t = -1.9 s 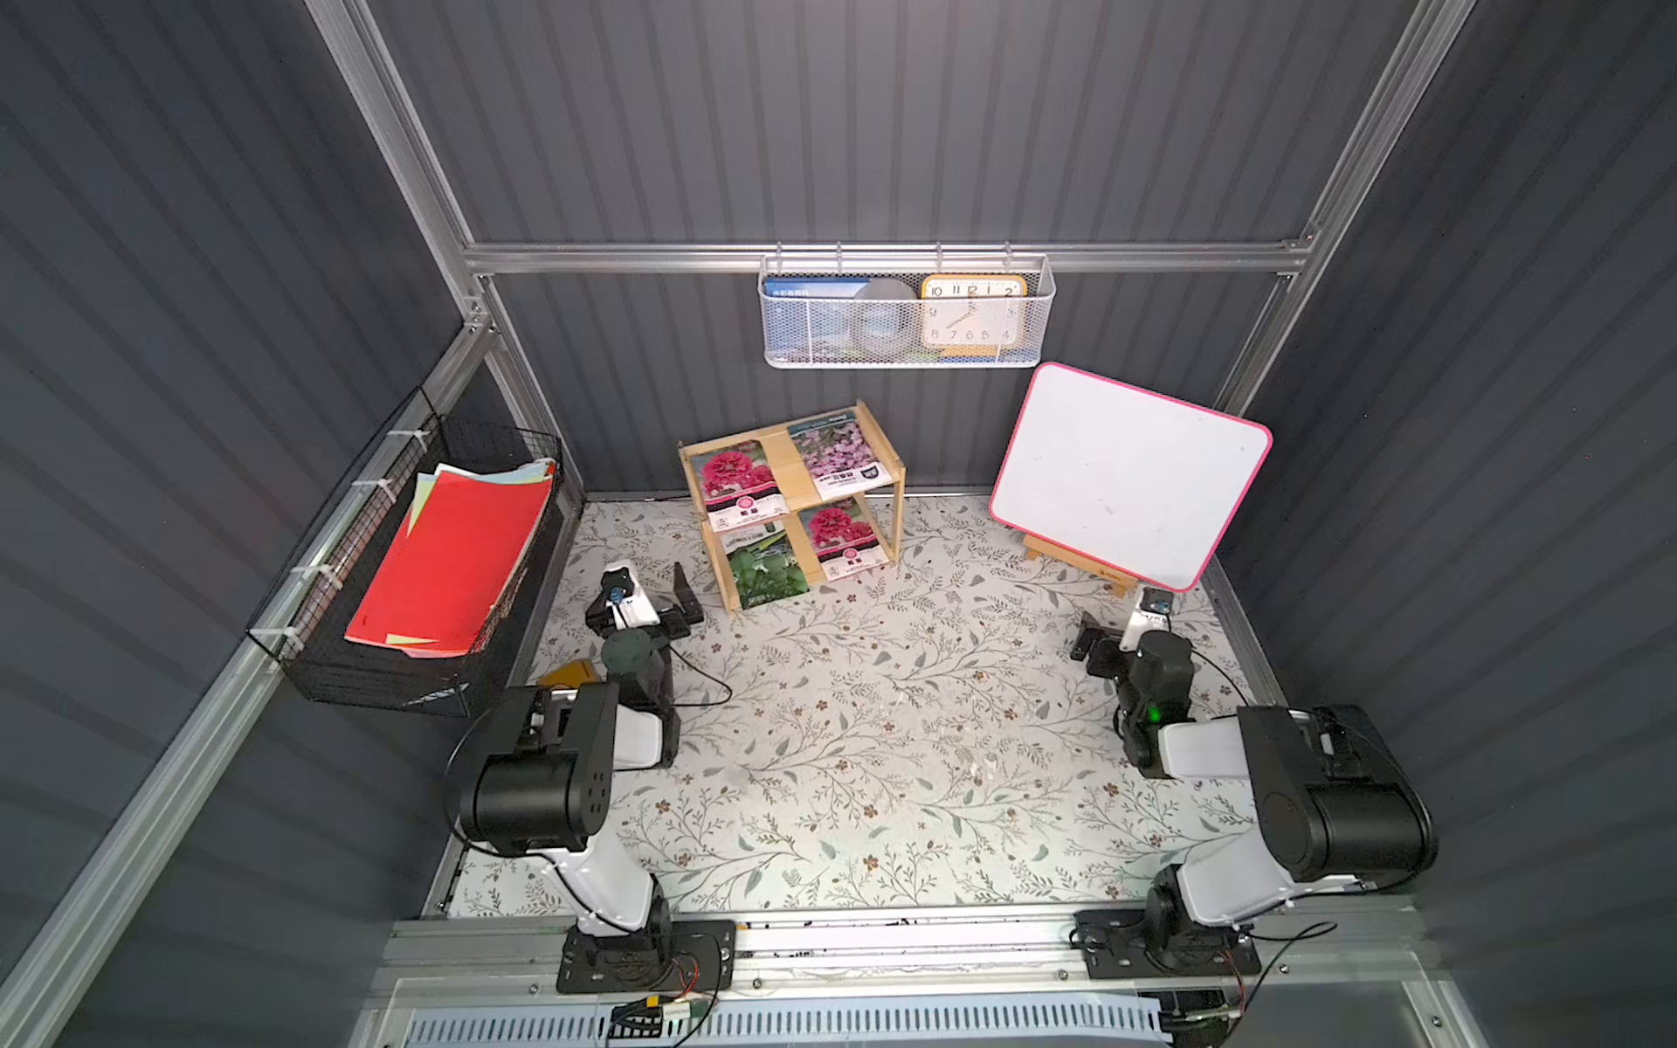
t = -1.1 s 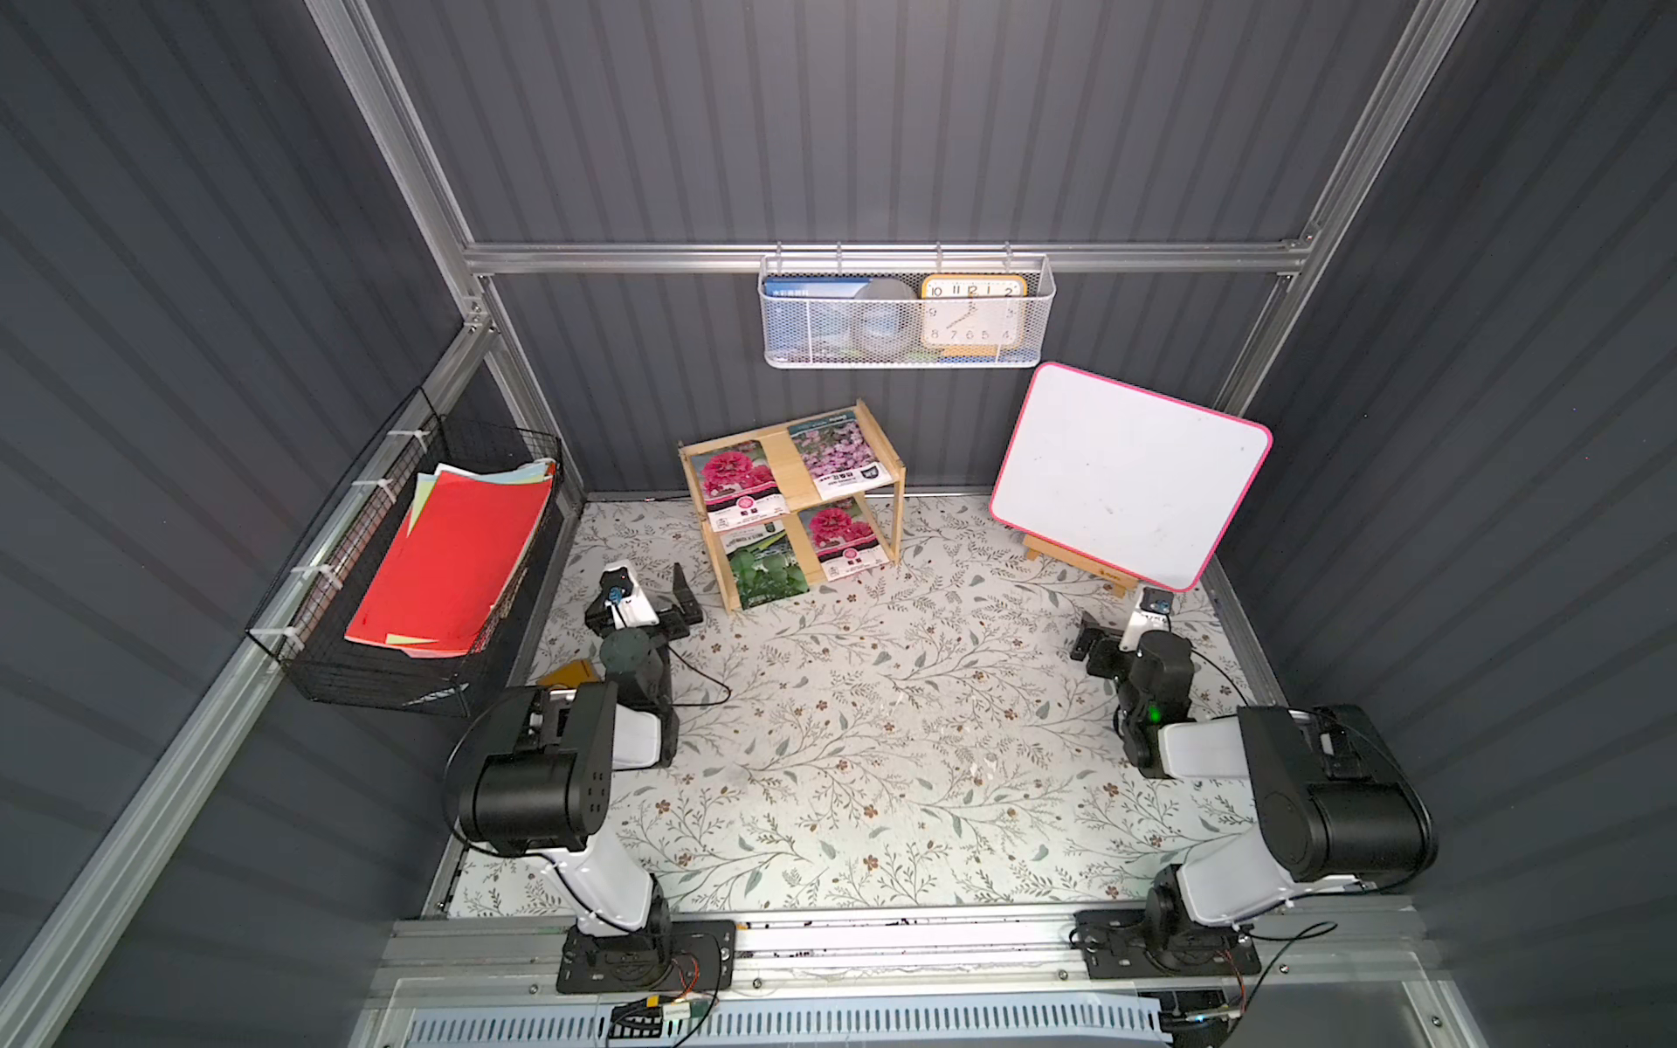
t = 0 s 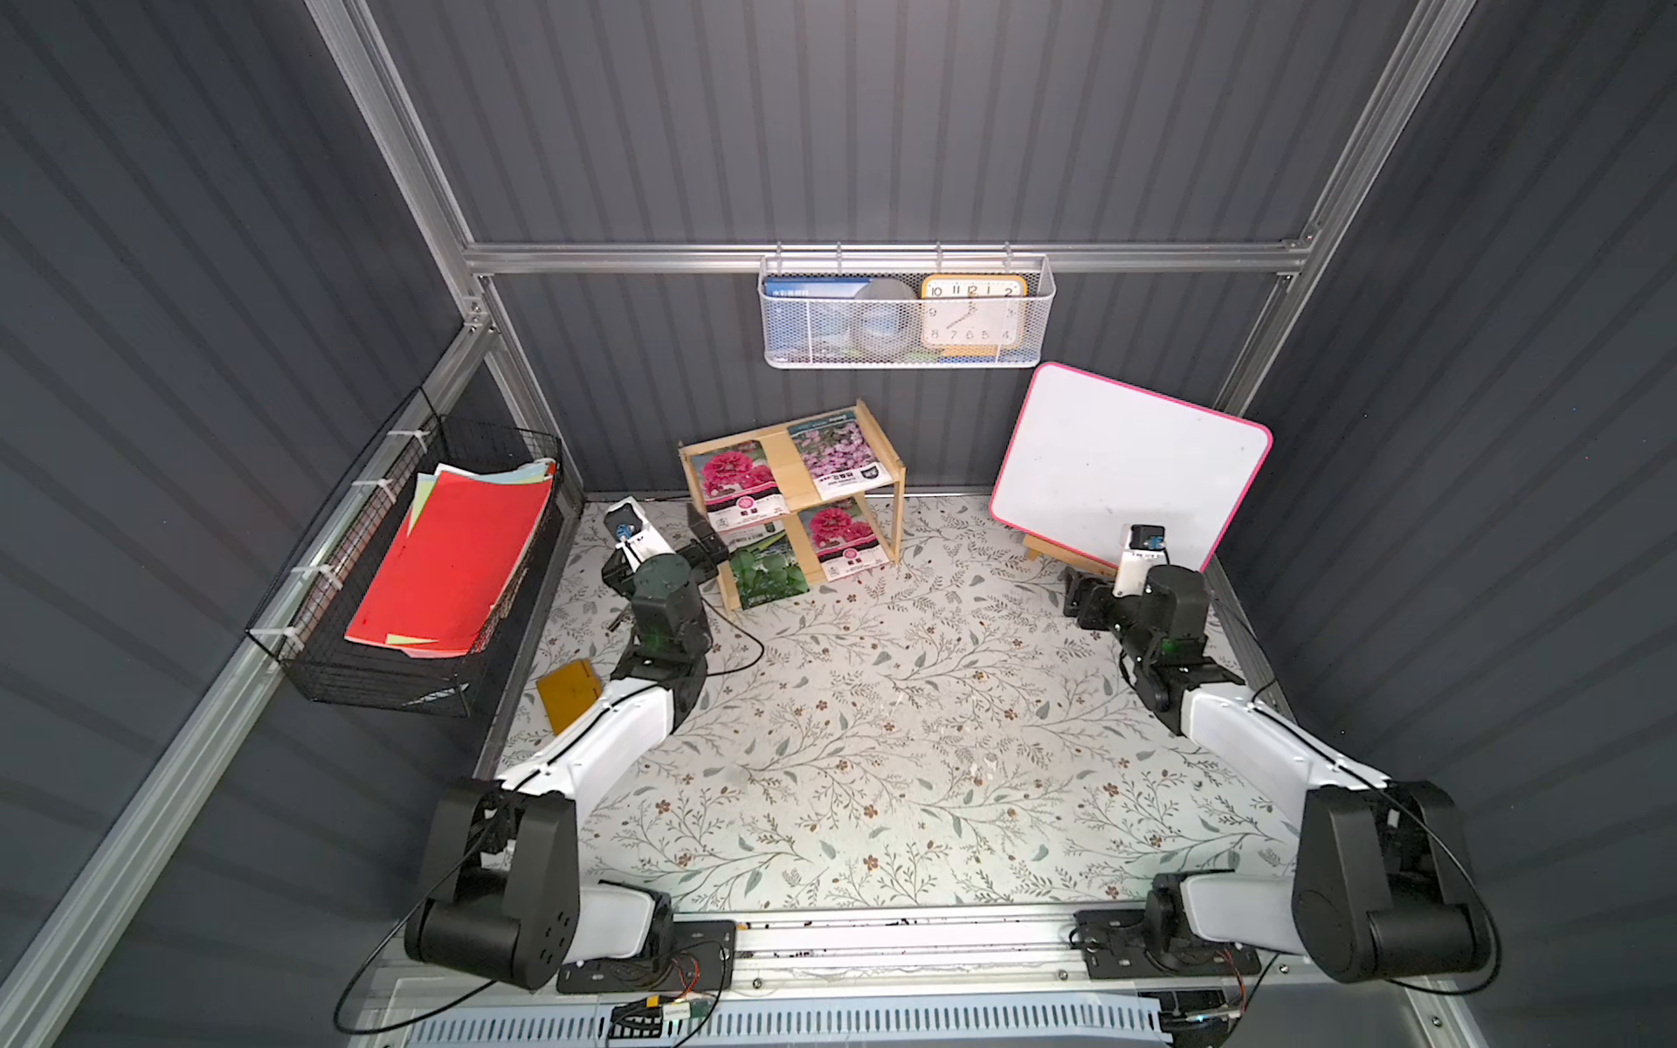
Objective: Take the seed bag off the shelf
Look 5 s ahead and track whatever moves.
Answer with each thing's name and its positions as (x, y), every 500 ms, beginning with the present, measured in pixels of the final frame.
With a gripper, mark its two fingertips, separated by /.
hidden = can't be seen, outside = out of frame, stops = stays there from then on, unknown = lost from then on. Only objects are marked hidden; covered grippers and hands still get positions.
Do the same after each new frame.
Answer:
wooden shelf: (794, 506) (794, 506) (794, 506) (794, 506) (794, 506) (794, 506) (794, 506) (794, 506) (792, 508) (798, 517) (841, 528)
purple flower seed bag: (836, 453) (836, 453) (836, 453) (836, 453) (836, 453) (836, 453) (836, 453) (836, 453) (836, 456) (845, 466) (890, 479)
pink flower seed bag: (739, 485) (739, 485) (739, 485) (739, 485) (739, 485) (739, 485) (739, 485) (739, 485) (741, 493) (751, 507) (785, 500)
pink flower seed bag: (841, 537) (841, 537) (841, 537) (841, 537) (841, 537) (841, 537) (841, 537) (841, 537) (841, 541) (850, 553) (889, 568)
green plant seed bag: (765, 566) (765, 566) (765, 566) (765, 566) (765, 566) (765, 566) (765, 566) (765, 566) (769, 574) (780, 591) (805, 591)
robot's left gripper: (628, 537)/(691, 506) (649, 584)/(712, 558) (717, 599)/(778, 583) (707, 624)/(762, 591) (712, 606)/(771, 582) (723, 578)/(783, 555) (706, 608)/(761, 575) (704, 611)/(761, 581) (712, 600)/(771, 575) stops
robot's right gripper: (1065, 571)/(1115, 576) (938, 563)/(982, 556) (902, 559)/(941, 552) (895, 554)/(934, 544) (885, 529)/(924, 520) (878, 523)/(915, 515) (872, 508)/(904, 500) (872, 503)/(894, 499) (881, 495)/(890, 493) (885, 501)/(894, 499) (933, 523)/(944, 523)

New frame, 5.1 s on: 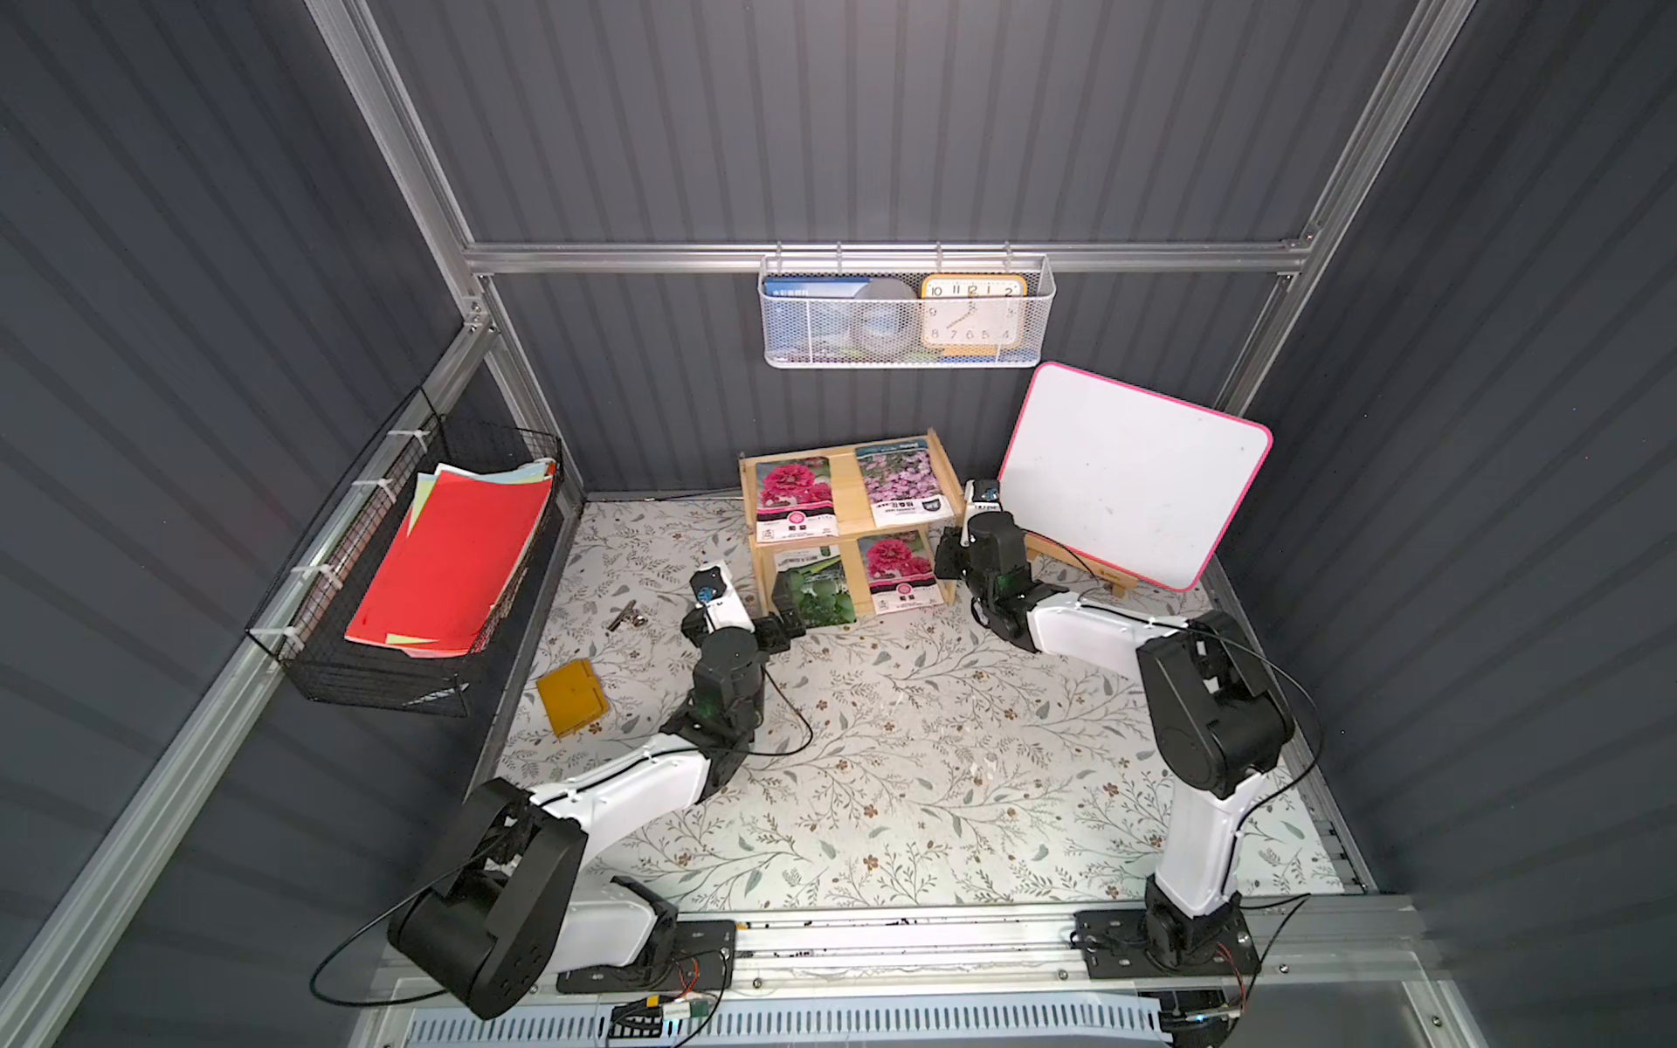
wooden shelf: (852, 529) (880, 545) (890, 535) (888, 530) (888, 537) stops
purple flower seed bag: (901, 482) (932, 504) (944, 502) (942, 497) (938, 500) stops
pink flower seed bag: (794, 498) (820, 513) (834, 499) (832, 495) (828, 508) (836, 514) stops
pink flower seed bag: (899, 571) (923, 591) (934, 584) (930, 579) (930, 584) stops
green plant seed bag: (812, 589) (834, 603) (845, 588) (843, 584) (841, 595) (849, 603) stops
robot's left gripper: (718, 590)/(781, 574) (720, 593)/(784, 579) (725, 596)/(787, 583) (729, 596)/(792, 585) (730, 598)/(792, 587) (730, 597)/(792, 585) (730, 597)/(792, 586) (729, 597)/(791, 585) (720, 594)/(783, 581) (762, 538)/(825, 527) (864, 470)/(916, 461)
robot's right gripper: (944, 530)/(955, 531) (975, 562)/(986, 564) (982, 560)/(993, 563) (973, 549)/(985, 550) (978, 552)/(989, 553) (987, 560)/(998, 560) (989, 563)/(1000, 564) (967, 575)/(1015, 581) (972, 586)/(1032, 589) (969, 612)/(1027, 610) (967, 530)/(1017, 532)

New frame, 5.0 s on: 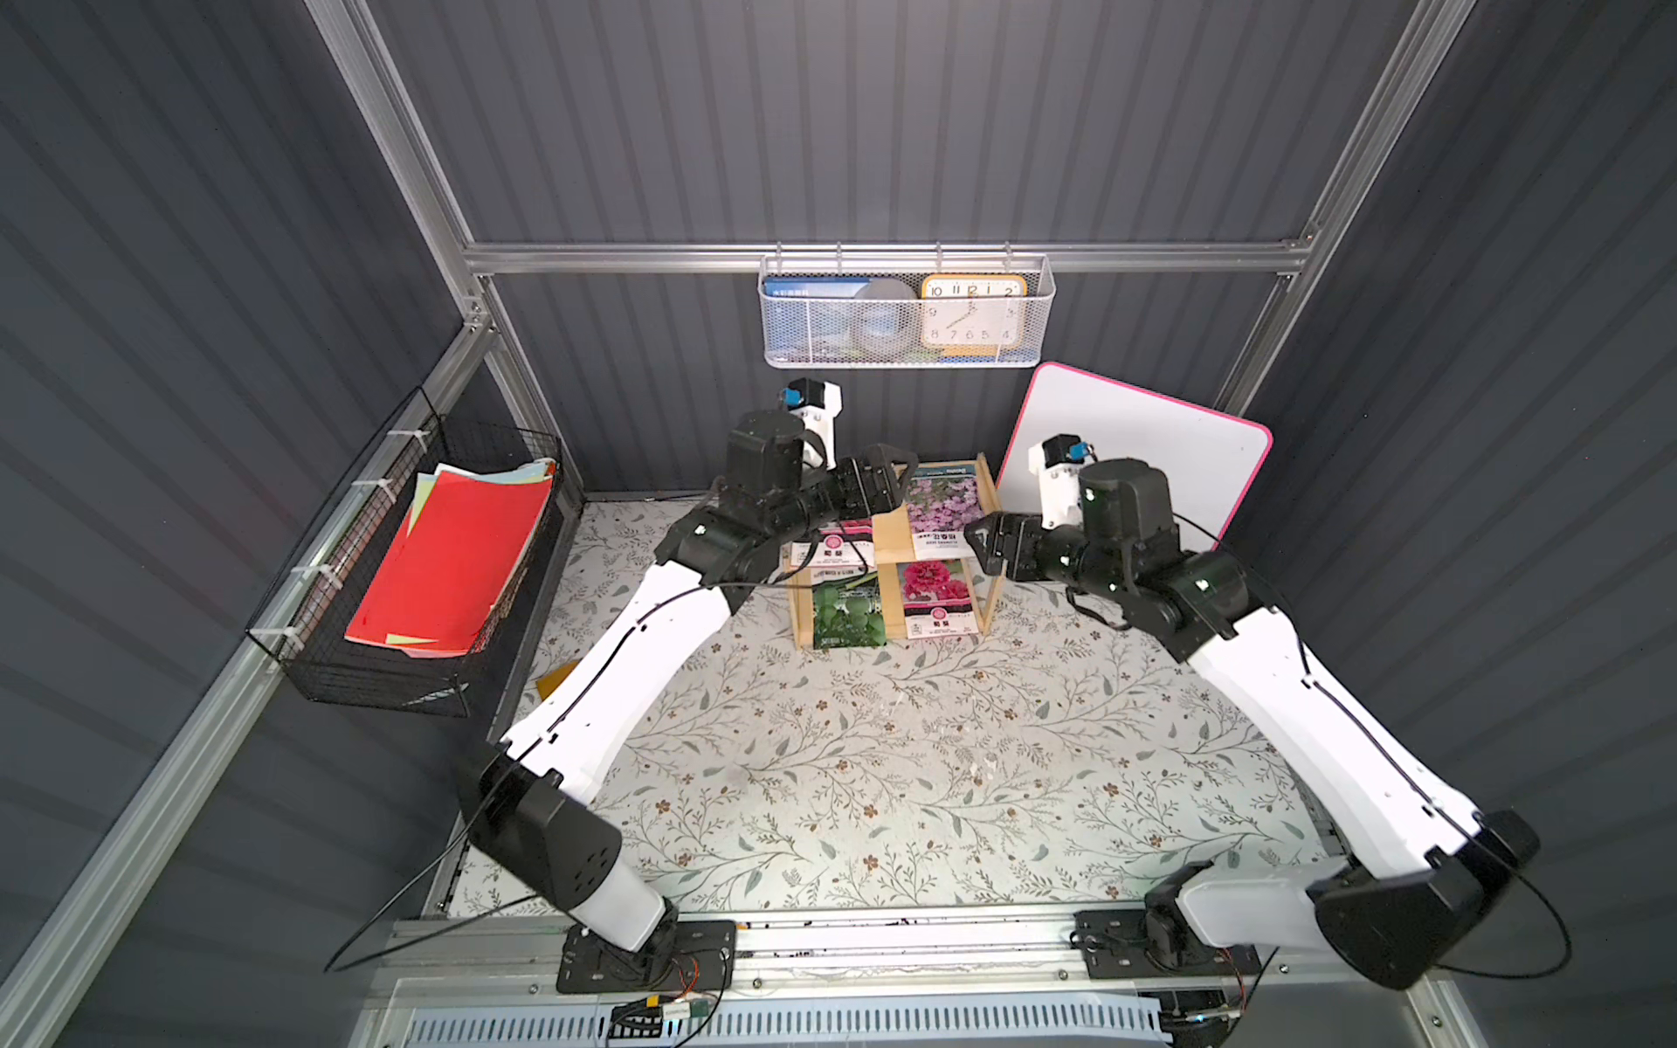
robot's left gripper: (864, 470)/(916, 461) (904, 494)/(934, 484) (891, 497)/(906, 492) (771, 483)/(788, 476) (862, 459)/(871, 456) (900, 502)/(907, 500) (896, 503)/(904, 501) stops
robot's right gripper: (967, 530)/(1017, 532) (955, 522)/(994, 526) (951, 507)/(988, 510) (949, 512)/(987, 516) (949, 509)/(988, 513) (942, 511)/(984, 513) (938, 513)/(983, 514) (936, 512)/(982, 514) (931, 509)/(976, 512) stops

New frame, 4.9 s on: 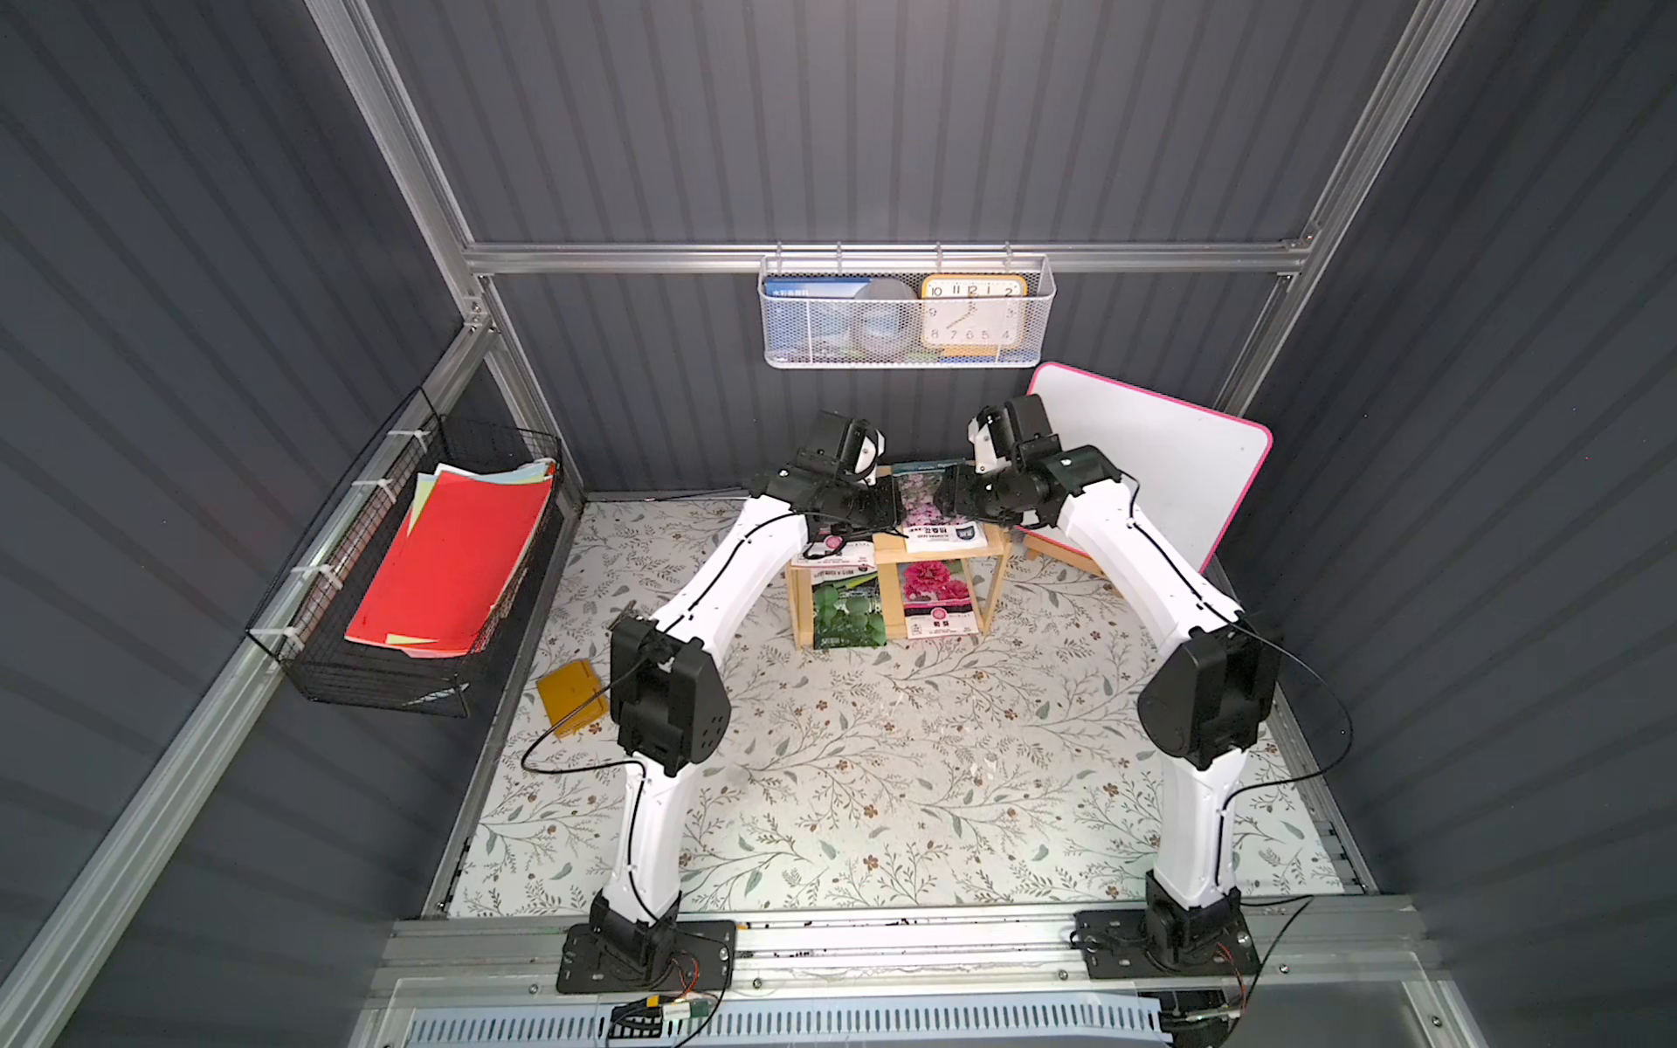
purple flower seed bag: (938, 508) (935, 506) (937, 508) (941, 508) (946, 502) (949, 488) (943, 487) (942, 487) (938, 490) (945, 505) (980, 574)
robot's left gripper: (899, 514)/(904, 513) (899, 514)/(904, 513) (898, 514)/(904, 513) (883, 509)/(914, 504) (868, 491)/(907, 483) (887, 496)/(926, 486) (896, 499)/(931, 488) (916, 498)/(933, 491) (926, 494)/(926, 494) (920, 501)/(920, 501) (971, 582)/(971, 582)
robot's right gripper: (932, 501)/(966, 507) (946, 504)/(963, 507) (956, 507)/(960, 507) (959, 507)/(961, 508) (974, 492)/(975, 493) (969, 489)/(970, 490) (967, 485)/(968, 486) (965, 486)/(966, 487) (959, 482)/(973, 493) (968, 466)/(1005, 489) (1012, 483)/(1055, 507)

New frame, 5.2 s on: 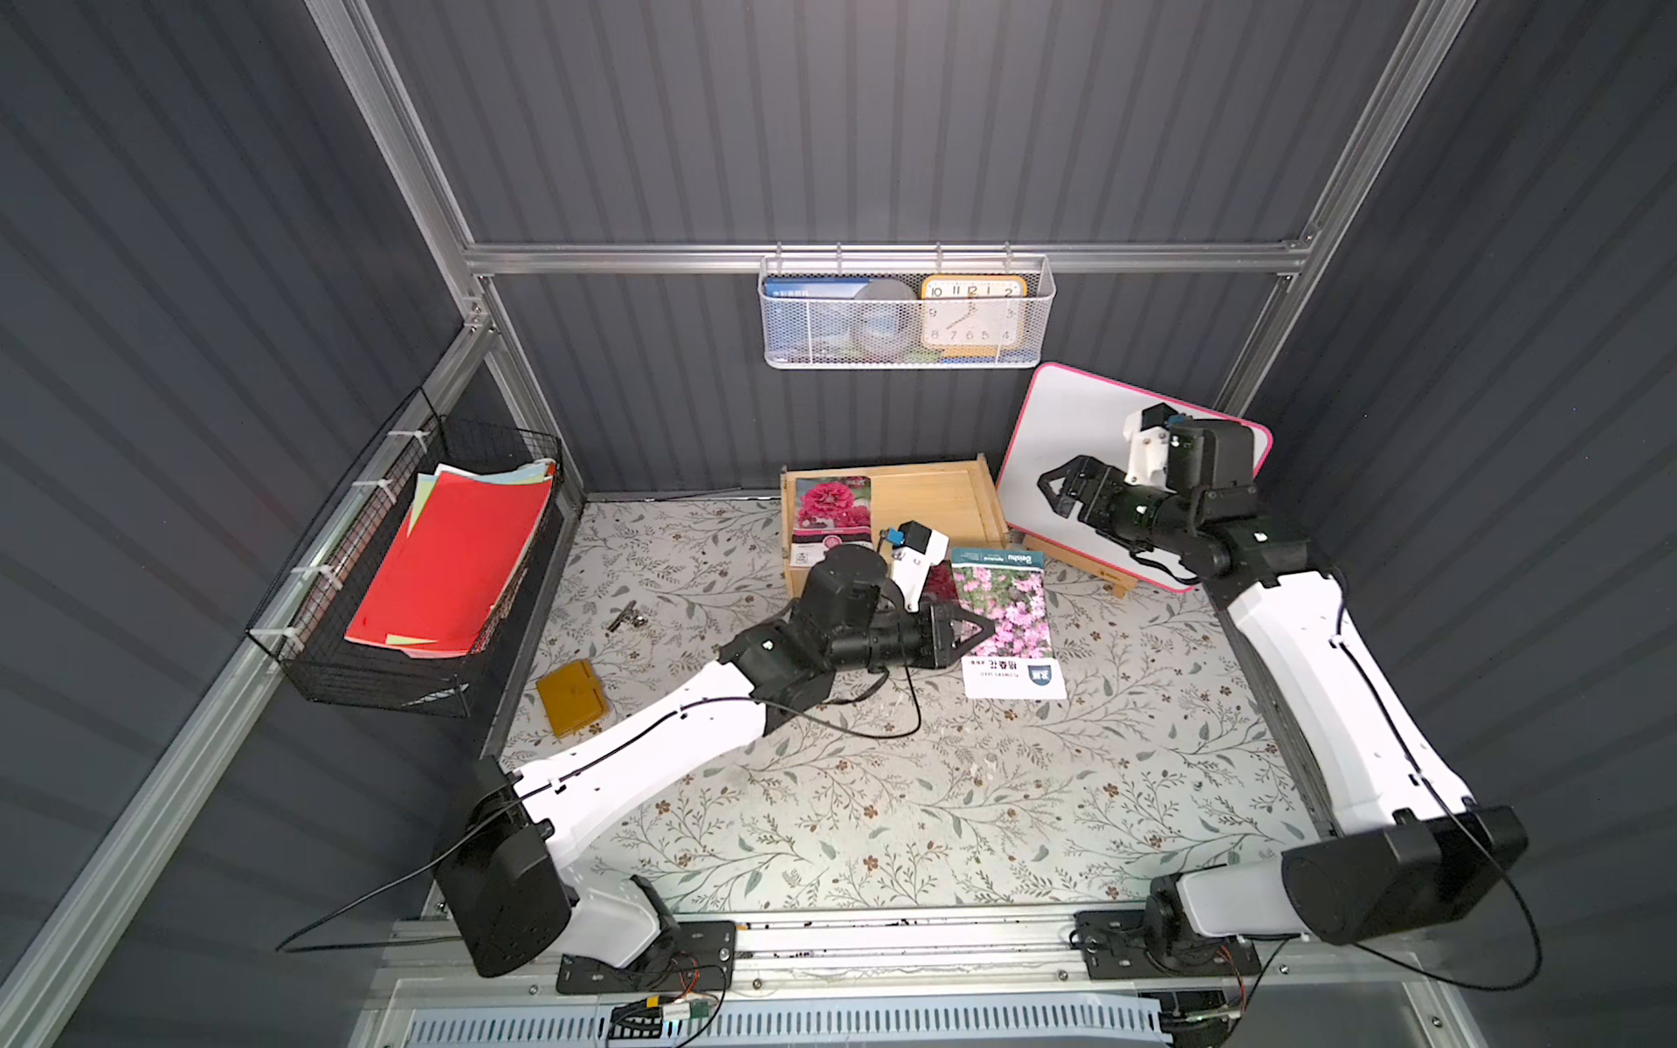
purple flower seed bag: (1006, 624) (1033, 671) (1065, 682) (1077, 709) stops
robot's left gripper: (990, 623)/(991, 623) (1014, 670)/(1015, 670) (1064, 680)/(1064, 680) (1067, 712)/(1067, 712) (1067, 721)/(1068, 721) (1055, 721)/(1066, 717) (1048, 715)/(1080, 706) (1010, 717)/(1058, 710) (936, 616)/(1005, 611) (777, 517)/(809, 502) (756, 494)/(775, 485)
robot's right gripper: (1040, 480)/(1087, 506) (1101, 497)/(1161, 524) (1107, 502)/(1167, 530) (1108, 511)/(1168, 539) (1104, 520)/(1163, 547) (1102, 523)/(1161, 550) (1102, 521)/(1160, 548) (1100, 521)/(1158, 548) (1078, 536)/(1139, 555) (929, 519)/(987, 524) (868, 506)/(923, 518)

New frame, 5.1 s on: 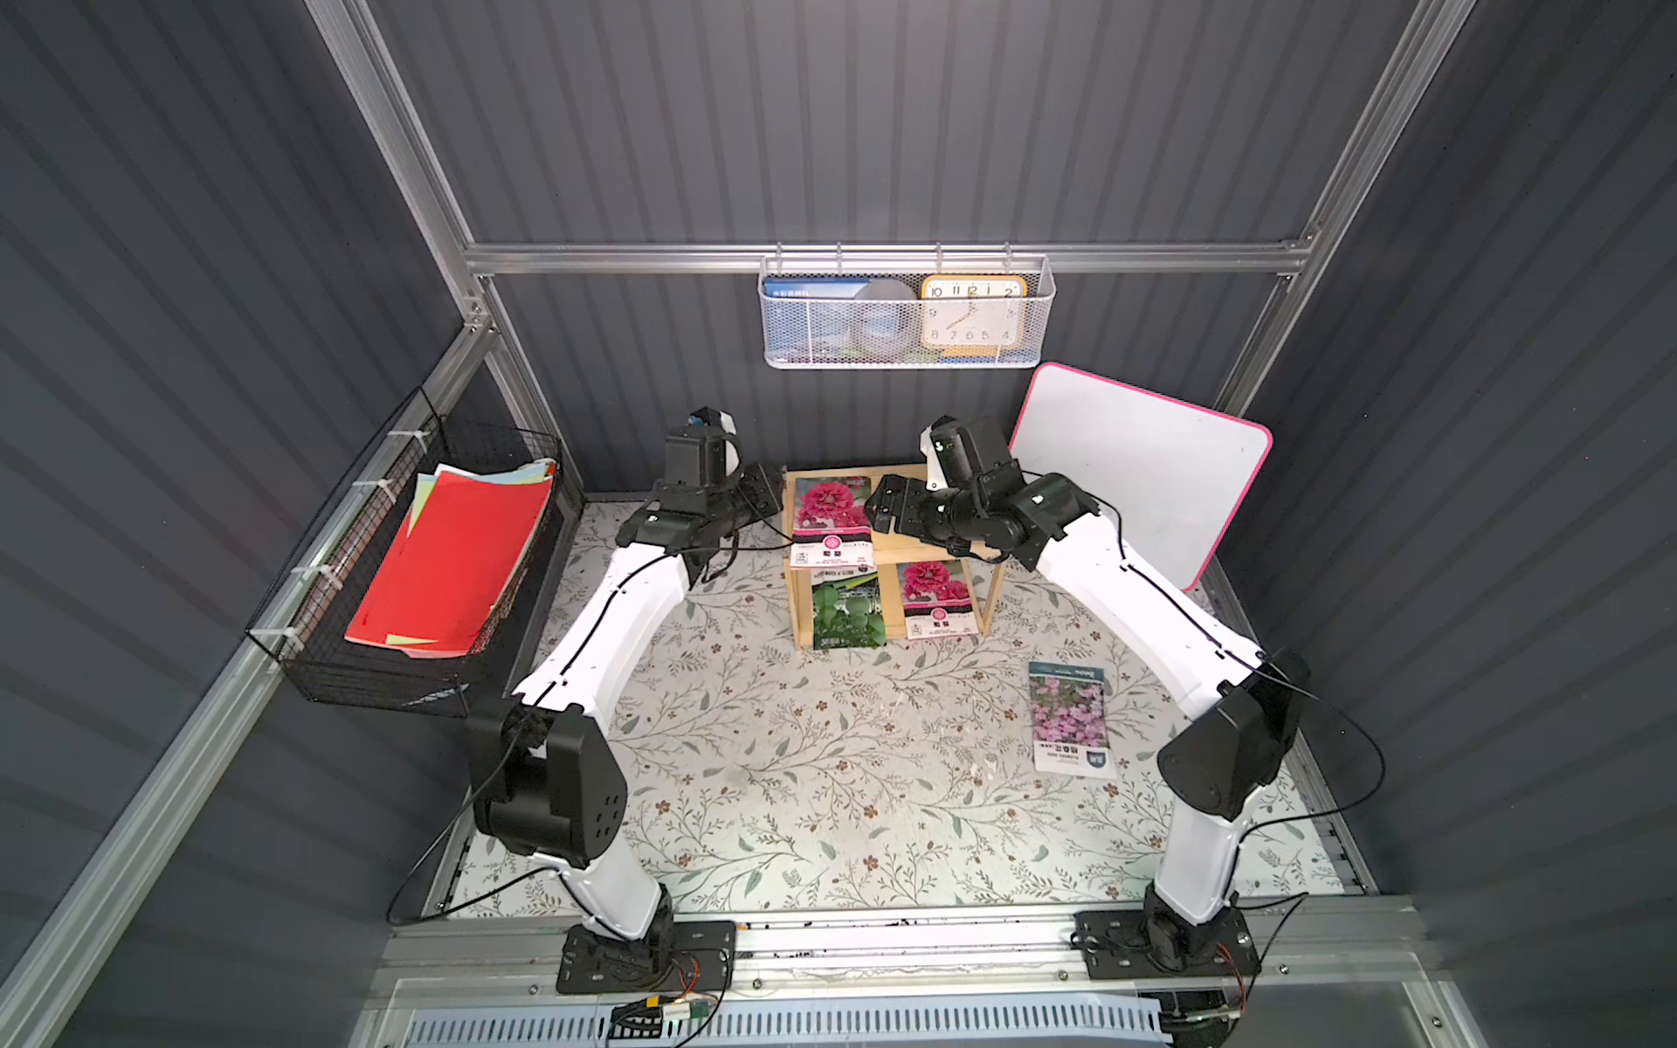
robot's left gripper: (766, 483)/(781, 477) (792, 464)/(792, 464) (804, 474)/(804, 474) (806, 486)/(806, 486) (799, 480)/(799, 480) (786, 465)/(786, 465) (779, 481)/(779, 481) stops
robot's right gripper: (863, 508)/(917, 523) (841, 555)/(889, 583) (830, 540)/(872, 574) (829, 546)/(869, 578) (830, 546)/(866, 574) (833, 545)/(865, 569) (836, 545)/(866, 567) (834, 531)/(864, 552) (836, 527)/(859, 543) (837, 524)/(856, 536) (843, 527)/(848, 531)

